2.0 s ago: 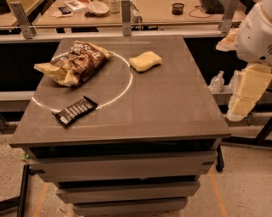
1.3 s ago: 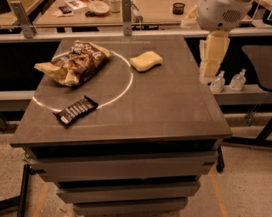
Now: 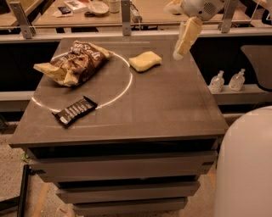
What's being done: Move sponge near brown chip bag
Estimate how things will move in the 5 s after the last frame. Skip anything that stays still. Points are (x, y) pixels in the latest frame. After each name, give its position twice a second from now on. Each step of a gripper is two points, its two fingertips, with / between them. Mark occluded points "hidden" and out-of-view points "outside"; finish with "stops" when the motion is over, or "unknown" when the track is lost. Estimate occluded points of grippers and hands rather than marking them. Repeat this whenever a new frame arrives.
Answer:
robot gripper: (177, 57)/(166, 9) (173, 64)/(170, 16) (162, 76)/(167, 31) (153, 69)/(169, 28) (152, 66)/(170, 32) (152, 66)/(168, 37) (150, 69)/(165, 38) (150, 69)/(164, 40) (149, 71)/(160, 45) stops

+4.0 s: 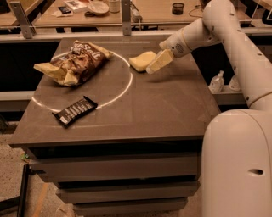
yellow sponge: (145, 61) (145, 61) (145, 61) (145, 61) (144, 62) (142, 62) (136, 53) (127, 46) (115, 48) (108, 49) (106, 53)
robot gripper: (149, 71)/(160, 45) (148, 71)/(158, 44) (149, 72)/(158, 45) (148, 73)/(157, 48) (146, 71)/(152, 52) (146, 69)/(149, 54) (142, 61)/(143, 45) (134, 54)/(133, 38) (123, 55)/(121, 39) (117, 55)/(112, 39) (115, 58)/(108, 41)

